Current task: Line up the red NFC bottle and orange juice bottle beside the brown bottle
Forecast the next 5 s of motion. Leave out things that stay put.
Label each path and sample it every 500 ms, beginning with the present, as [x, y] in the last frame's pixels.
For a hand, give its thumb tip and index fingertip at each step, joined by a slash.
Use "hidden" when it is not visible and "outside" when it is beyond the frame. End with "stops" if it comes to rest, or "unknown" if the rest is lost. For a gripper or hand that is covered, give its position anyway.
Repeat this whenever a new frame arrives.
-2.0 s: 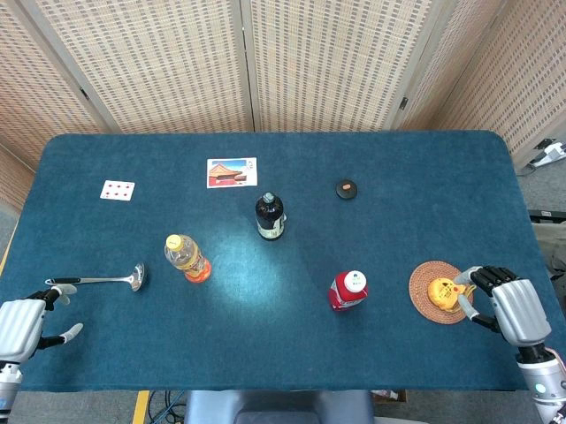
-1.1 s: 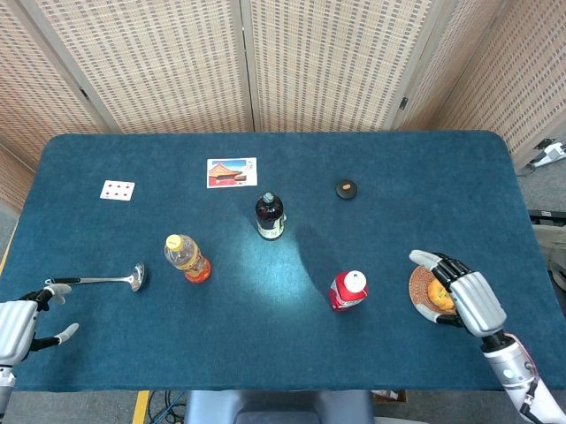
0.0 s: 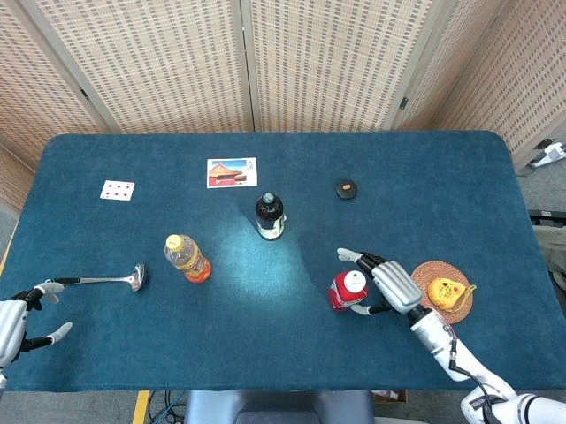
red NFC bottle: [348, 291] [345, 291] [348, 285] [350, 263] [355, 237] [358, 219] [352, 212] [339, 215] [336, 216] [335, 216] [329, 215]
left robot hand: [71, 324]/[63, 287] [70, 323]/[62, 287] [70, 323]/[62, 287] [72, 323]/[63, 287] [70, 322]/[61, 287] [68, 321]/[59, 286] [63, 319]/[54, 284] [61, 318]/[50, 284] stops
right robot hand: [351, 307]/[338, 252] [341, 310]/[328, 276] [341, 303]/[333, 270] [342, 281]/[337, 247] [346, 254]/[343, 220] [349, 234]/[349, 201] [343, 224]/[344, 194] [329, 227]/[332, 196] [325, 229]/[328, 198] [325, 229]/[325, 197] [329, 231]/[330, 176]

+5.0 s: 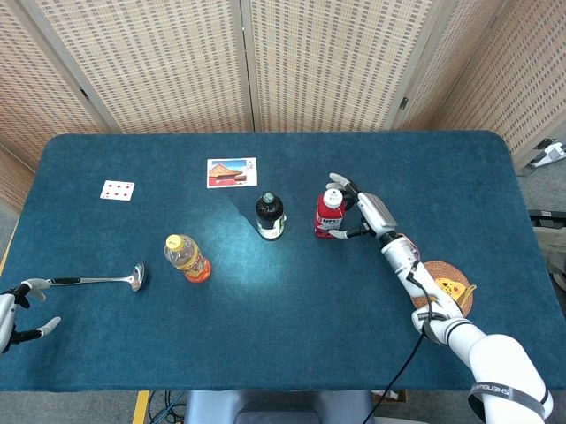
orange juice bottle with yellow cap: [187, 259] [187, 259] [187, 259] [187, 259] [187, 259] [187, 259] [187, 259] [188, 258] [188, 259] [195, 259] [202, 245]
left robot hand: [59, 318]/[49, 284] [65, 321]/[55, 285] [76, 325]/[69, 286] [100, 318]/[88, 269] [128, 303]/[111, 244] [157, 288]/[142, 231] [181, 281]/[168, 224] [196, 276]/[184, 222] [199, 271]/[192, 233] [207, 270]/[201, 237] [213, 253]/[208, 223]
right robot hand: [329, 231]/[330, 176] [344, 239]/[340, 180] [414, 264]/[417, 202] [440, 298]/[447, 238] [445, 313]/[455, 253] [447, 313]/[459, 251] [449, 312]/[461, 250] [451, 311]/[465, 249] stops

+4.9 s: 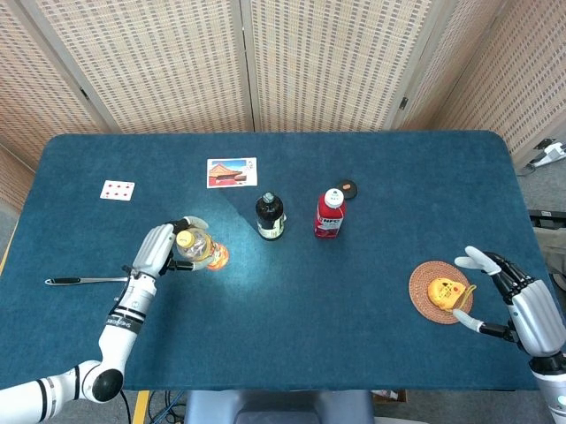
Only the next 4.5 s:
orange juice bottle with yellow cap: [202, 248] [205, 230] [215, 221] [216, 216] [216, 213] stops
left robot hand: [212, 257]/[208, 227] [215, 238]/[210, 208] [227, 229]/[220, 201] [227, 226]/[221, 197] [226, 226]/[220, 179] [221, 226]/[210, 169] [205, 233]/[192, 178] [179, 254]/[169, 198] [138, 296]/[129, 238] [100, 327]/[93, 270]
right robot hand: [453, 310]/[466, 248] [455, 309]/[468, 246] [460, 304]/[477, 239] [461, 301]/[478, 236] [462, 300]/[478, 236] [461, 301]/[477, 237] [460, 303]/[474, 239] [467, 303]/[476, 246] [479, 302]/[490, 246] [485, 300]/[497, 245]

